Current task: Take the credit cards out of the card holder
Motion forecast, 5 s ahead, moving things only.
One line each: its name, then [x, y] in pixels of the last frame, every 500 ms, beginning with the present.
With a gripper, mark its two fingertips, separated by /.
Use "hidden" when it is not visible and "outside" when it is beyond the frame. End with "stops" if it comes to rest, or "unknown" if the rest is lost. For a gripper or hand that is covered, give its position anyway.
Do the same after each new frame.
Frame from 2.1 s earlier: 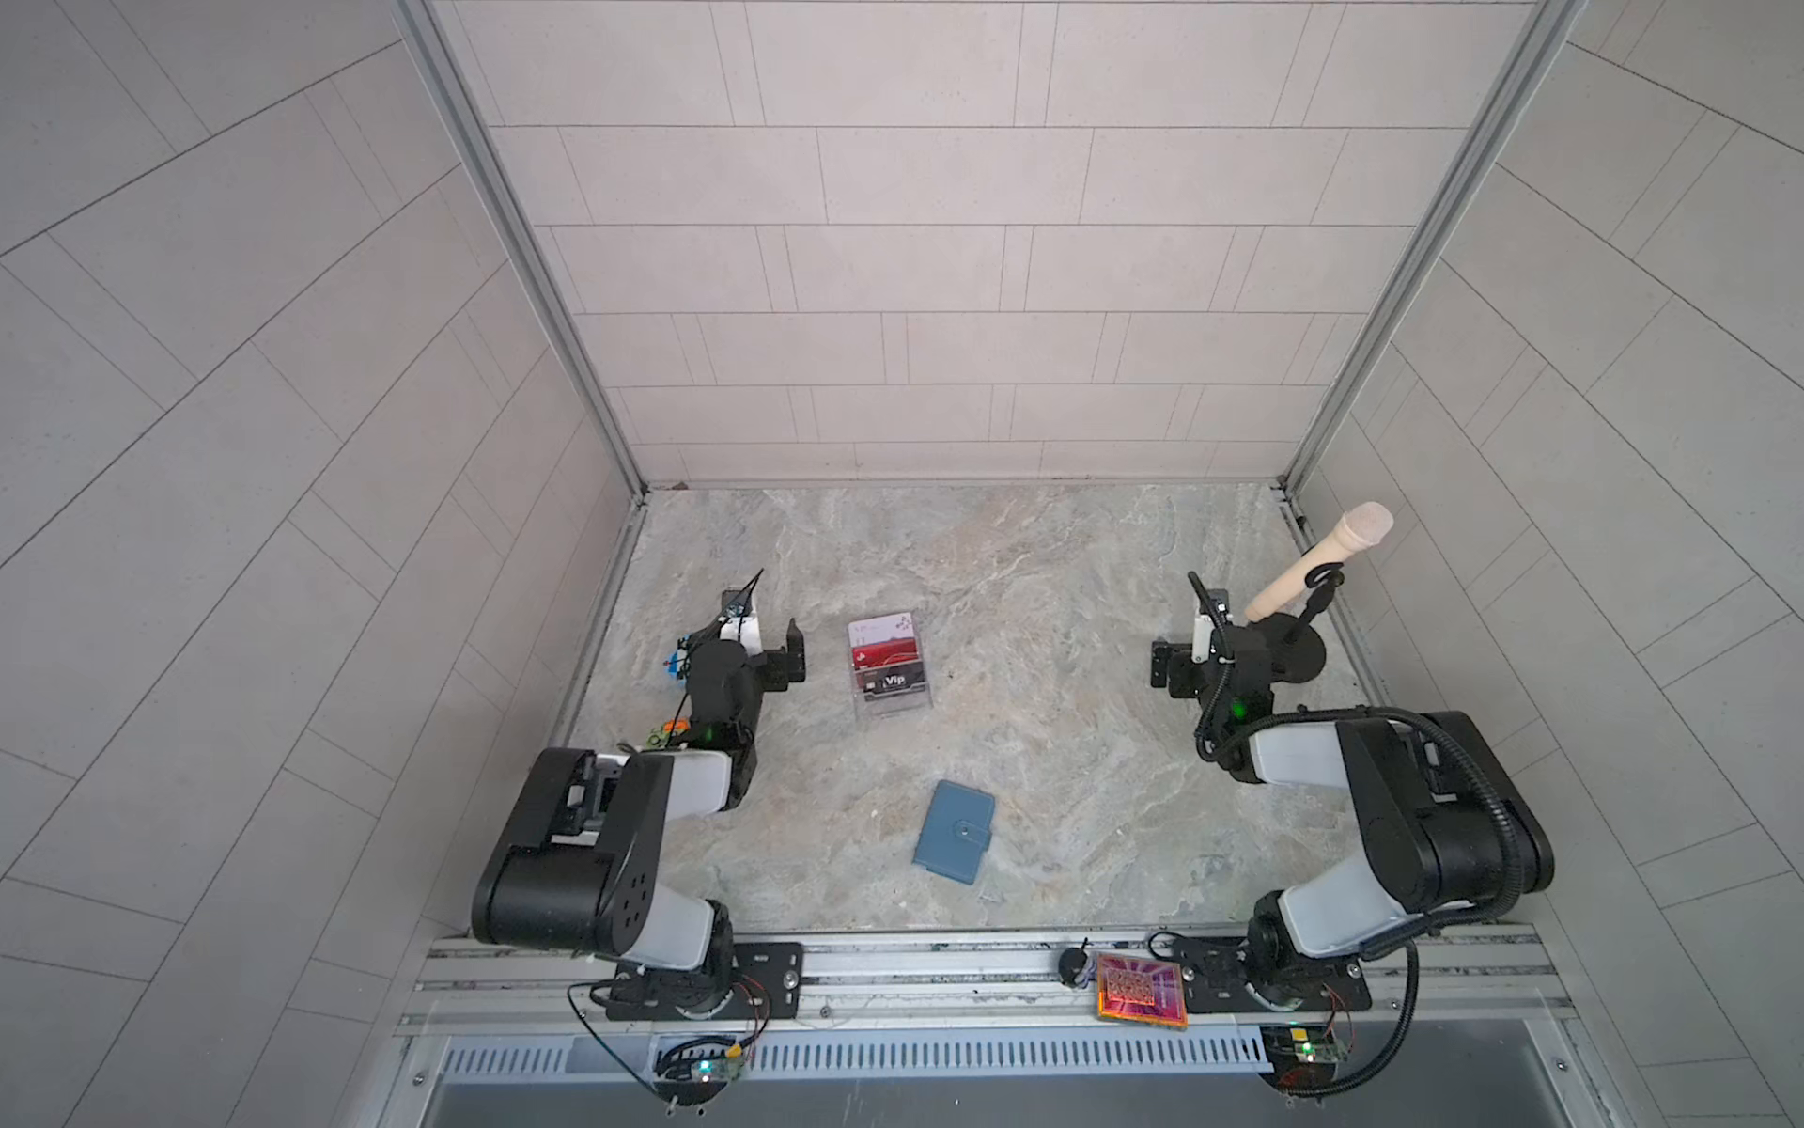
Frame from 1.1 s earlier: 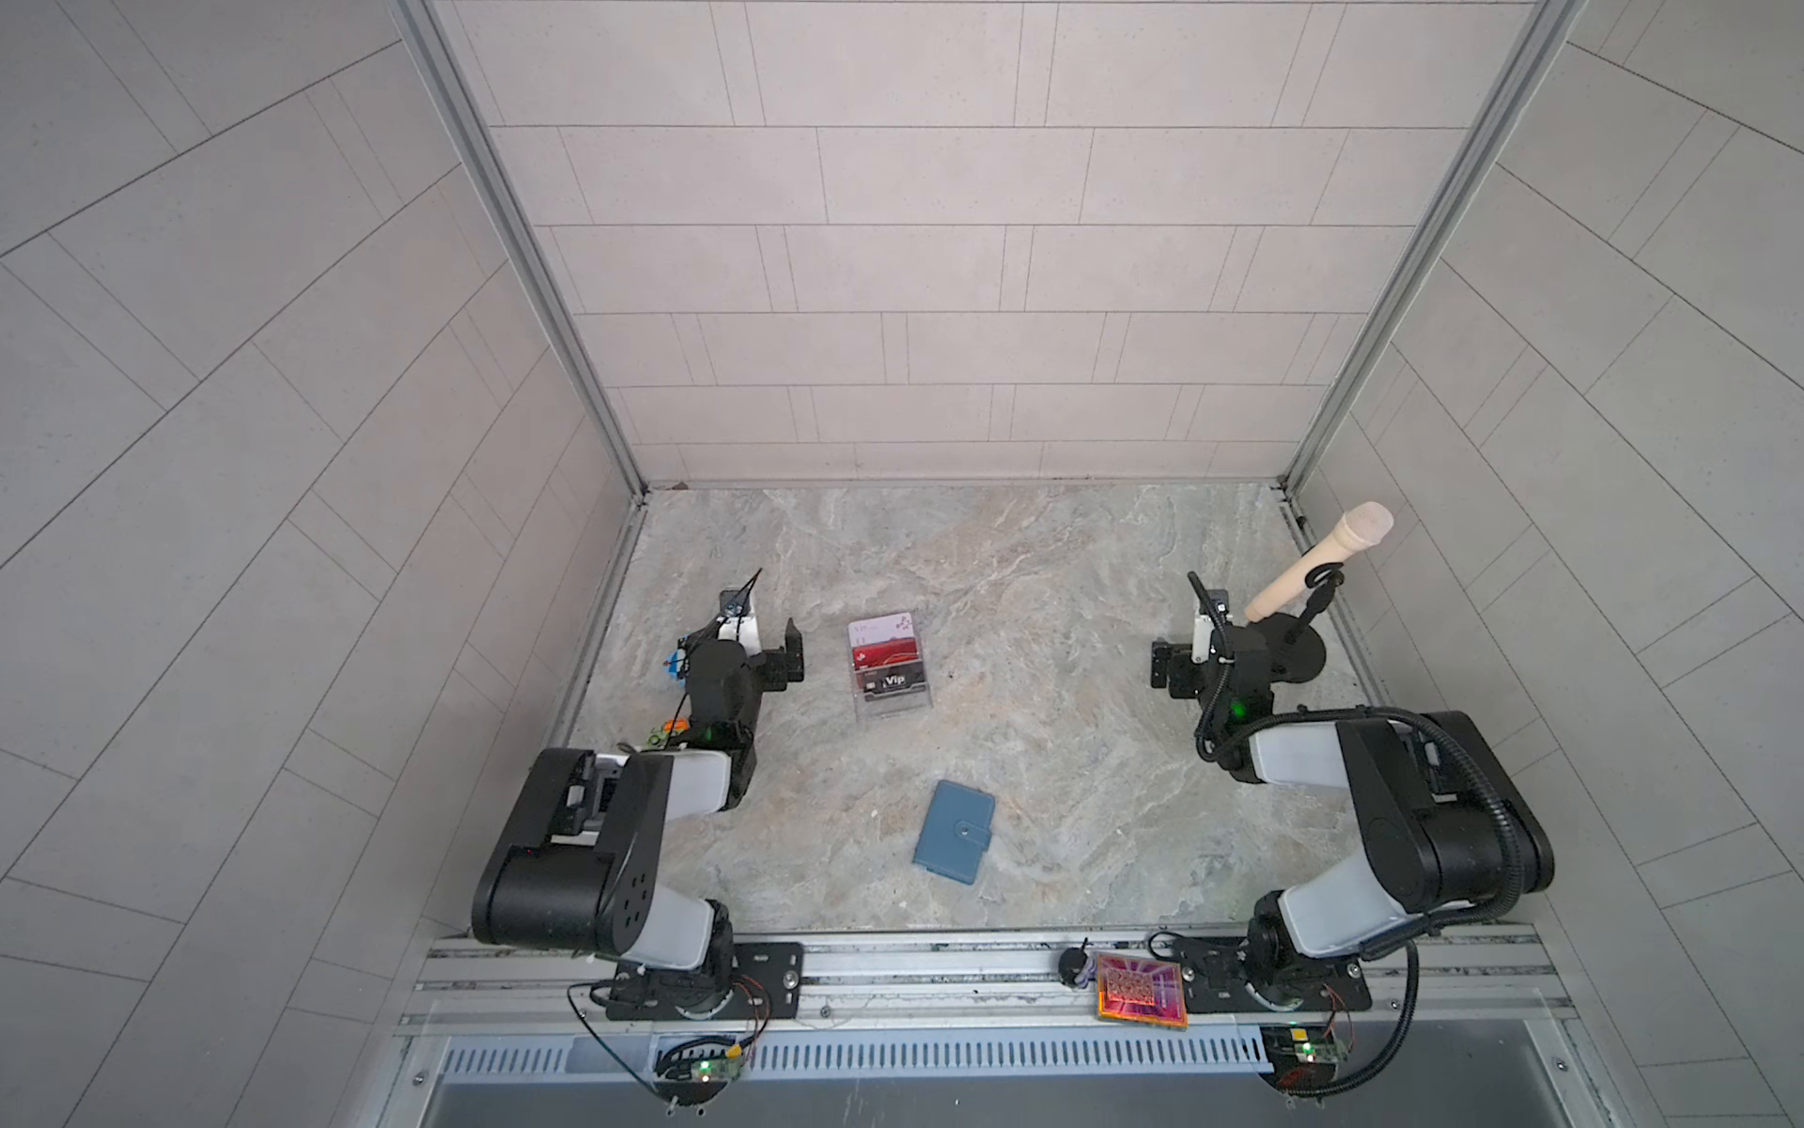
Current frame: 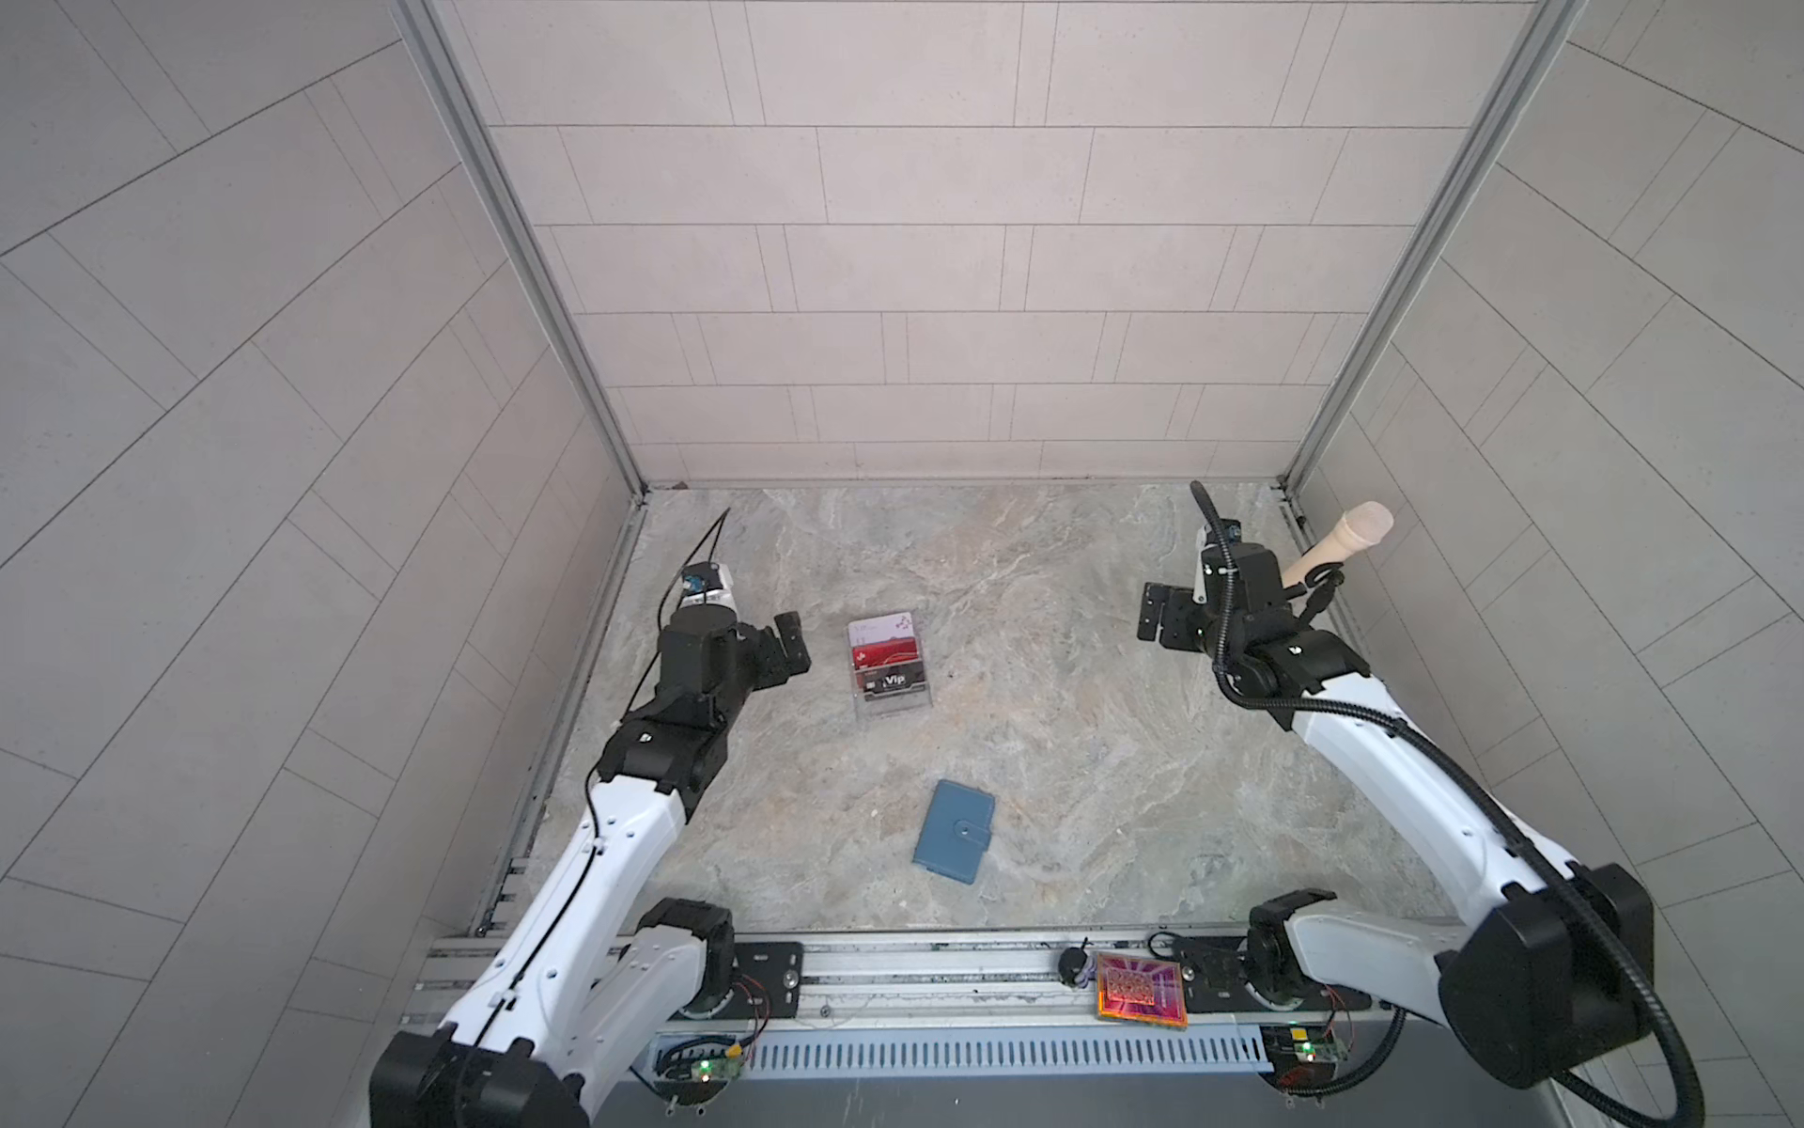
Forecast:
blue card holder: [956, 832] [956, 832] [956, 832] [956, 832] [958, 830] [962, 827] [964, 822] [964, 815] [959, 795] stops
left gripper: [724, 623]/[792, 615] [857, 734]/[877, 729] [909, 811]/[925, 809] [932, 827]/[946, 827] [943, 824]/[955, 824] [950, 819]/[959, 819] [953, 815]/[960, 815] [953, 810]/[958, 810] [948, 795]/[953, 792] stops
right gripper: [1144, 589]/[1215, 595] [1084, 730]/[1072, 730] [1041, 795]/[1029, 796] [1014, 821]/[1002, 824] [998, 827]/[987, 830] [990, 825]/[979, 827] [986, 814]/[974, 816] [984, 799]/[973, 799] [971, 791]/[960, 791] stops

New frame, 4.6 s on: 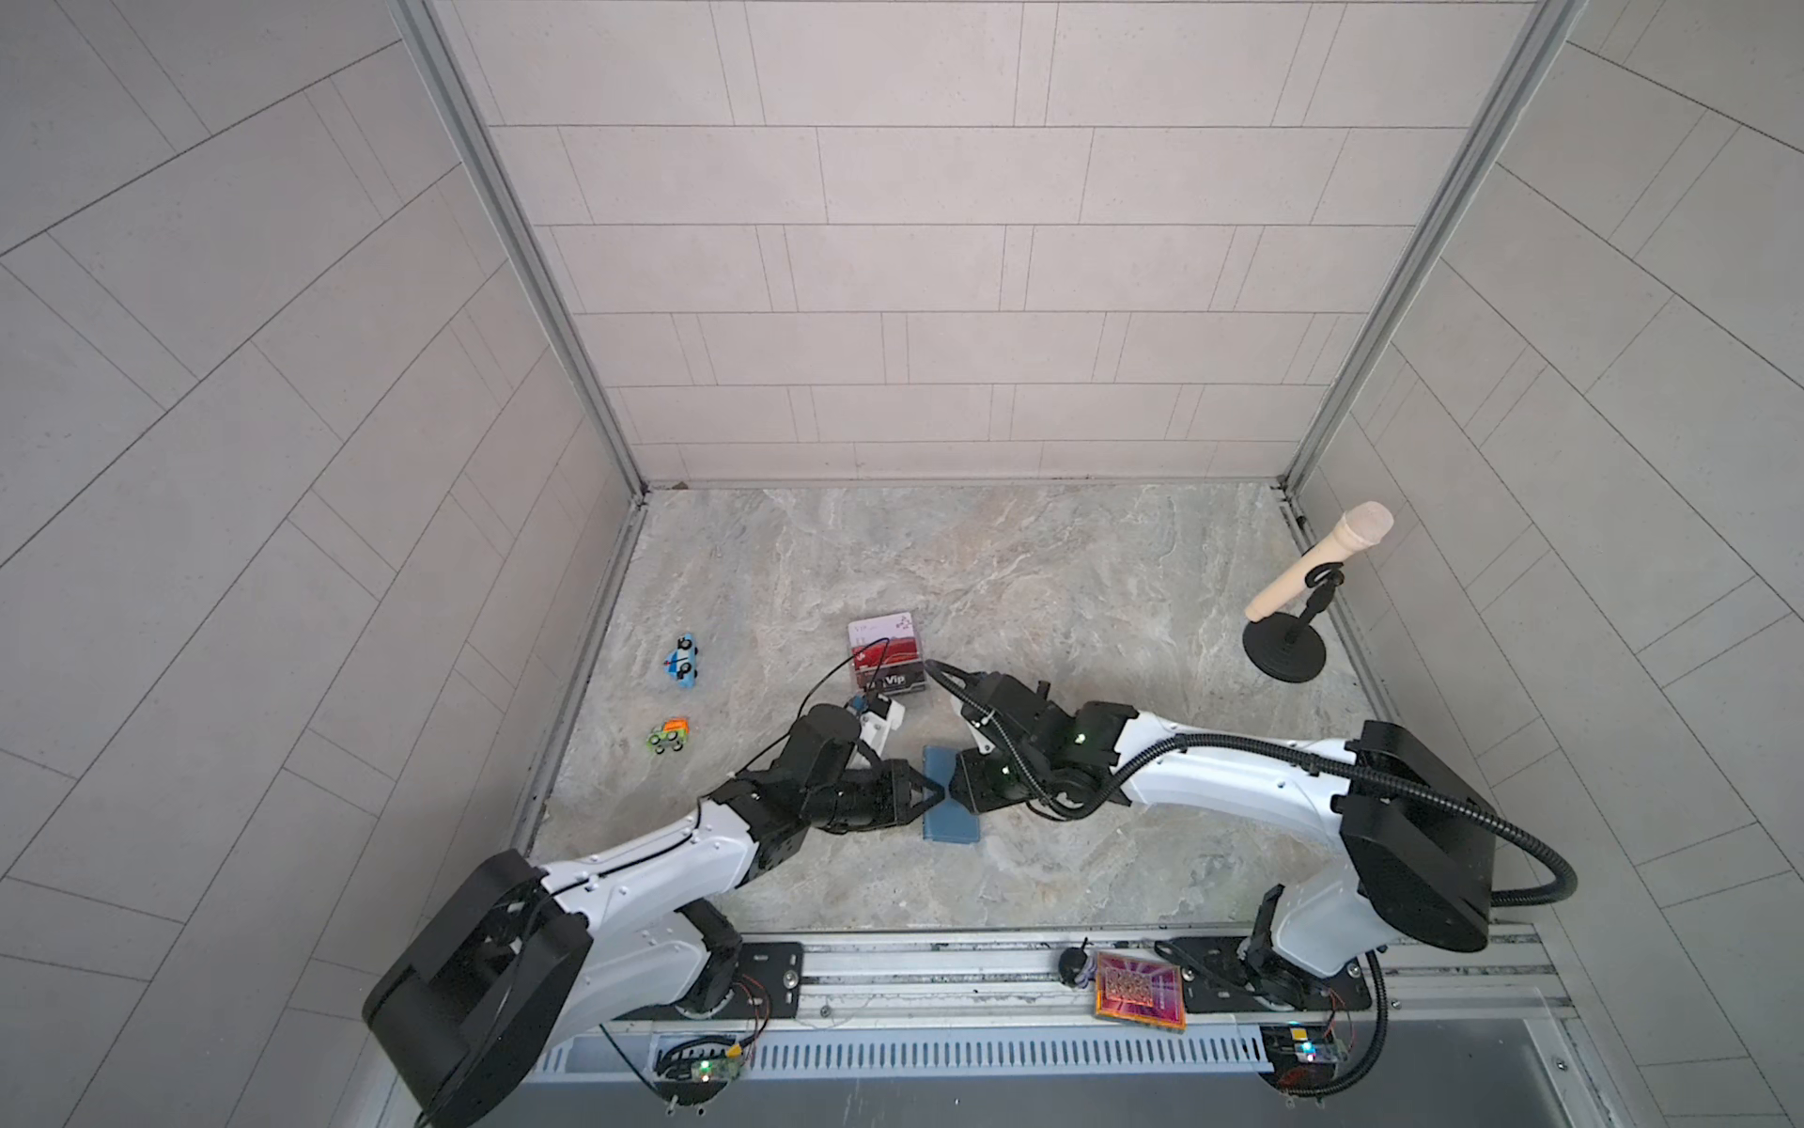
blue card holder: [953, 795] [955, 788] [961, 776] [972, 753] [987, 712] [991, 694] [994, 691] [997, 687] [1000, 683] [1005, 693] [1011, 710]
left gripper: [942, 795]/[947, 792] [943, 788]/[949, 785] [949, 775]/[955, 772] [960, 750]/[966, 747] [973, 710]/[978, 707] [977, 696]/[982, 693] [978, 692]/[984, 689] [980, 687]/[986, 684] [983, 683]/[988, 681] [993, 699]/[999, 696] [1008, 723]/[1014, 720]
right gripper: [961, 790]/[950, 790] [971, 784]/[960, 784] [994, 775]/[983, 774] [1021, 758]/[1010, 755] [1030, 734]/[1021, 731] [1034, 740]/[1029, 725] [1034, 718]/[1032, 701] [1036, 704]/[1034, 685] [1039, 702]/[1036, 681] [1038, 705]/[1034, 690] [1035, 710]/[1029, 707]

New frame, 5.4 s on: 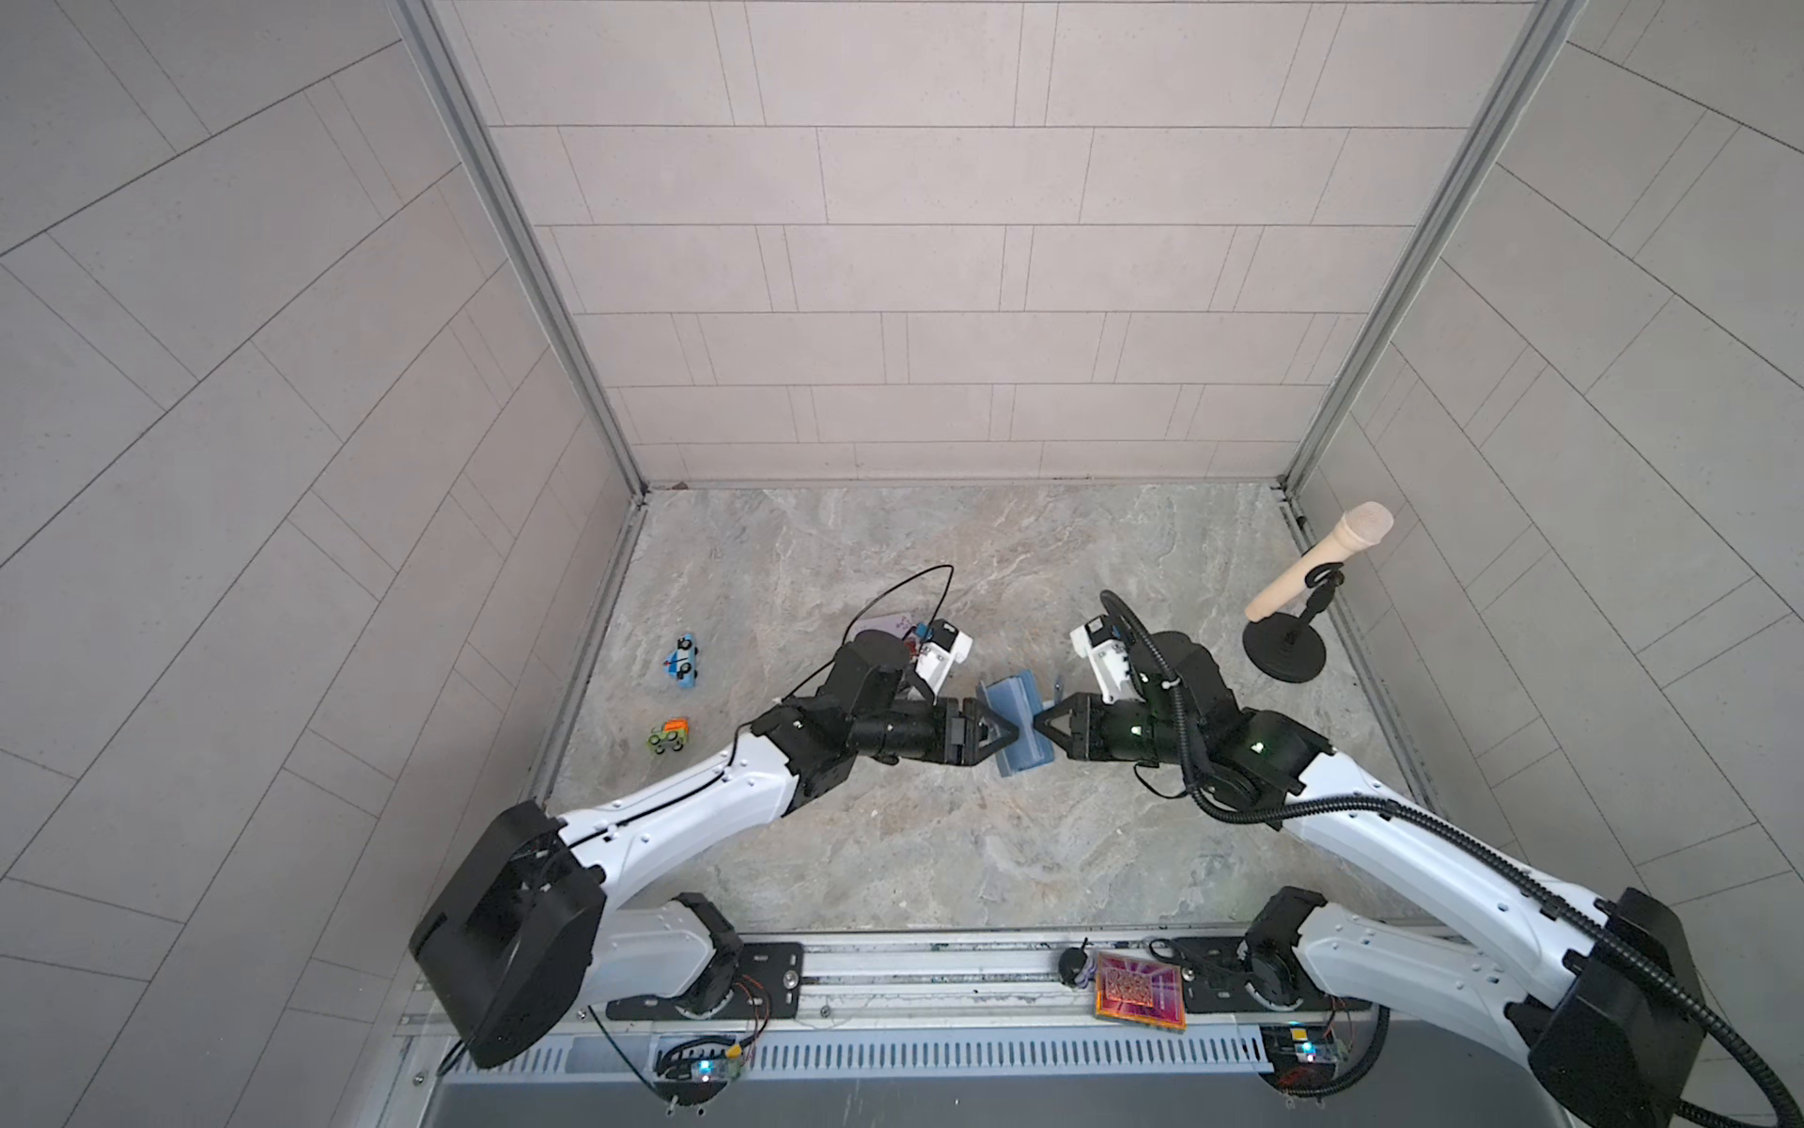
blue card holder: [1018, 725] [1015, 736] [1012, 759] [1011, 774] [1008, 783] stops
left gripper: [1015, 736]/[1020, 733] [995, 742]/[1001, 739] [975, 770]/[981, 767] [969, 782]/[974, 779] [957, 788]/[963, 785] stops
right gripper: [1037, 725]/[1032, 722] [1040, 733]/[1034, 730] [1046, 744]/[1040, 742] [1051, 763]/[1045, 760] [1055, 771]/[1049, 768] [1049, 780]/[1044, 775] [1044, 785]/[1038, 775] [1029, 778]/[1020, 766] [990, 790]/[982, 778] [967, 805]/[961, 791] [964, 809]/[958, 795]

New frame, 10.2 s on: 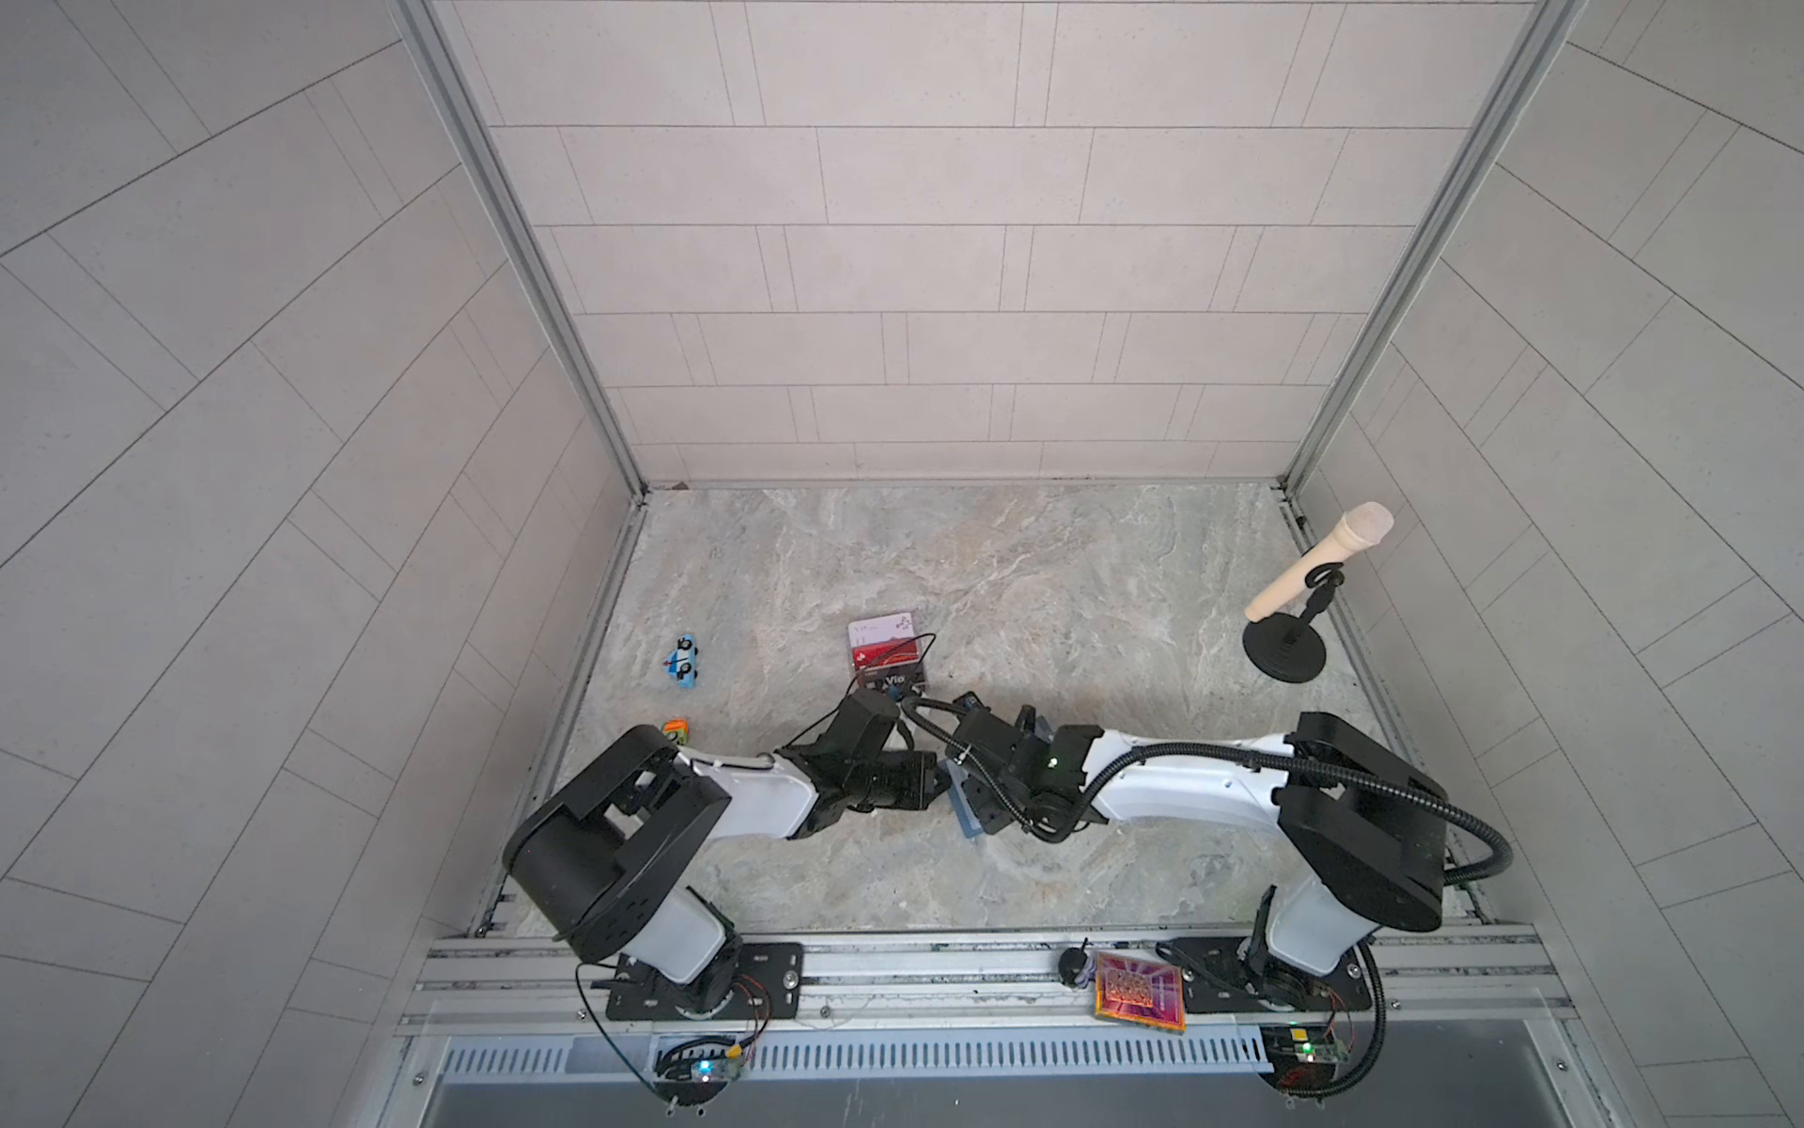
right gripper: [970, 795]/[964, 787] [981, 790]/[975, 781] [1011, 779]/[1006, 771] [1038, 774]/[1033, 766] [1047, 771]/[1040, 760] [1057, 772]/[1049, 759] [1056, 775]/[1048, 761] [1043, 800]/[1037, 786] [1006, 786]/[998, 777] [984, 779]/[978, 773] [974, 778]/[968, 773]

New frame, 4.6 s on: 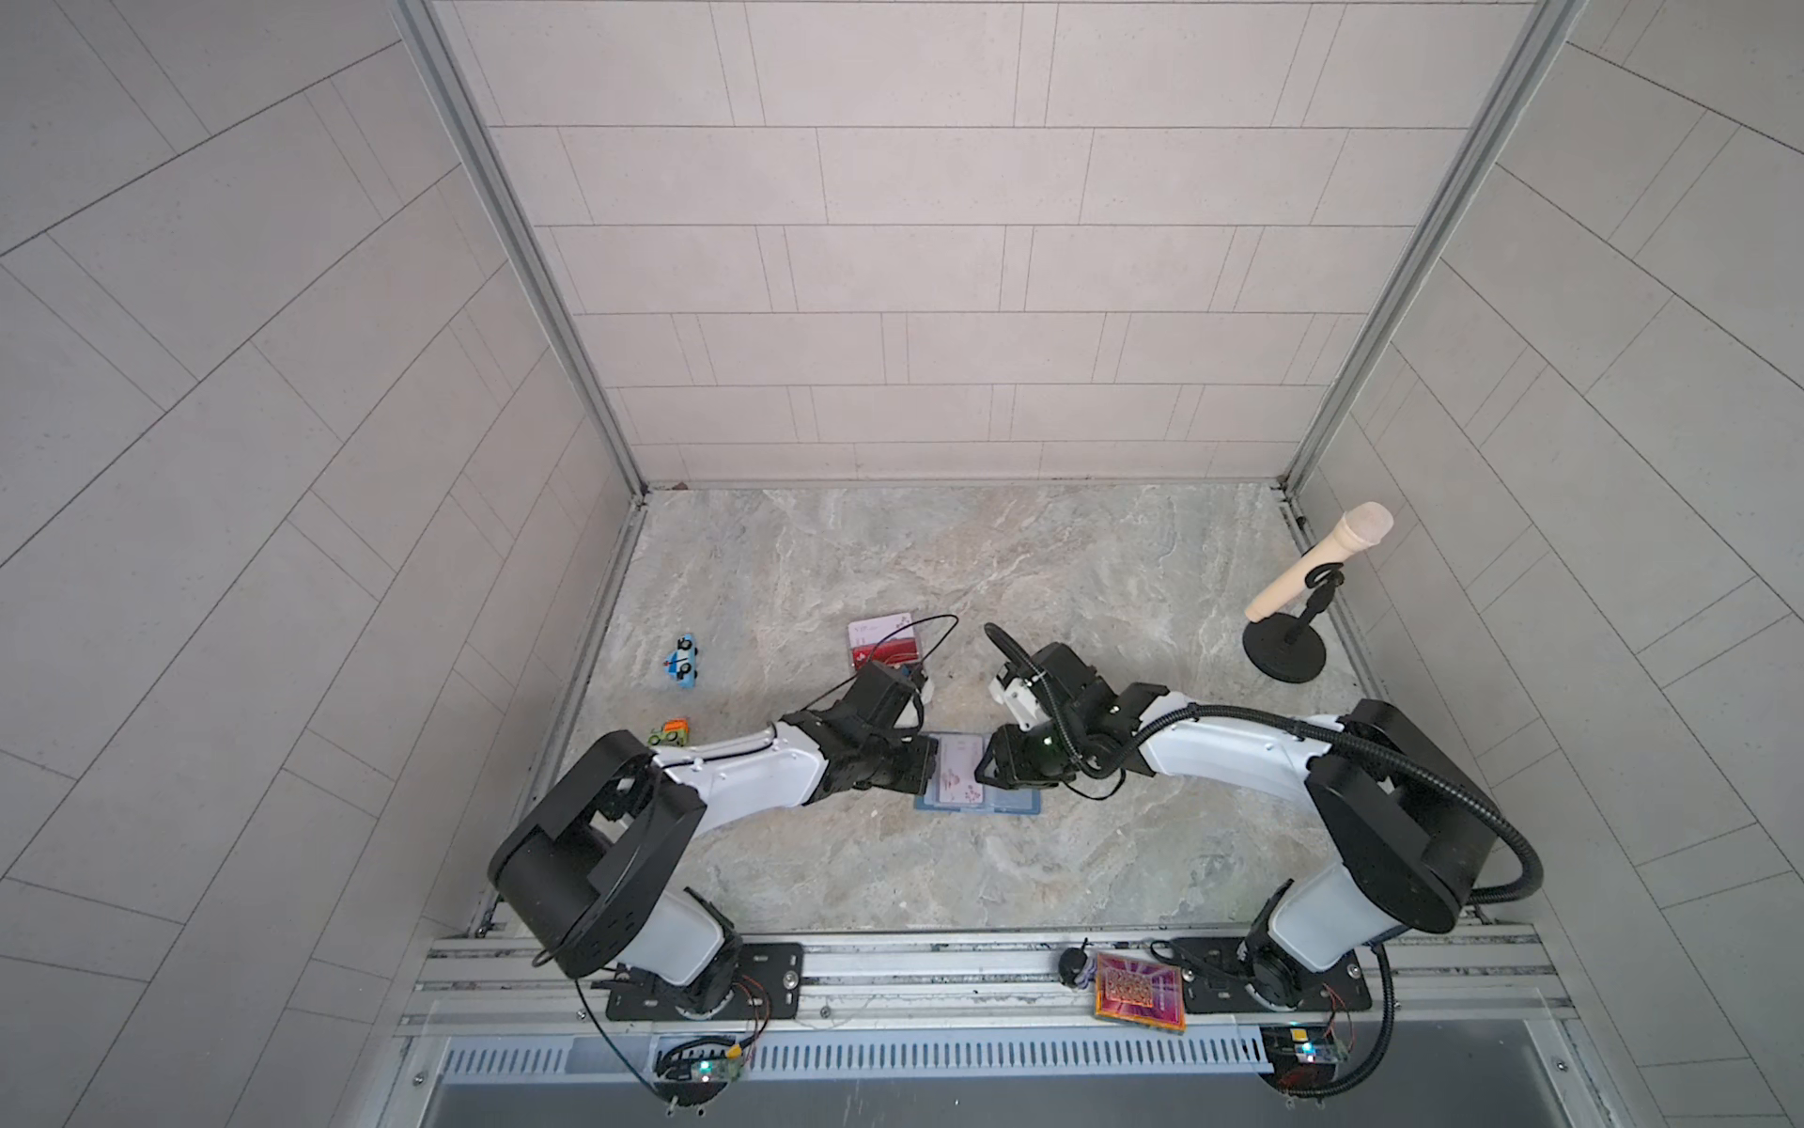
right gripper: [981, 778]/[975, 773] [973, 778]/[967, 773] [971, 775]/[965, 771] [966, 771]/[961, 768] [960, 768]/[954, 765] [952, 767]/[946, 763] stops

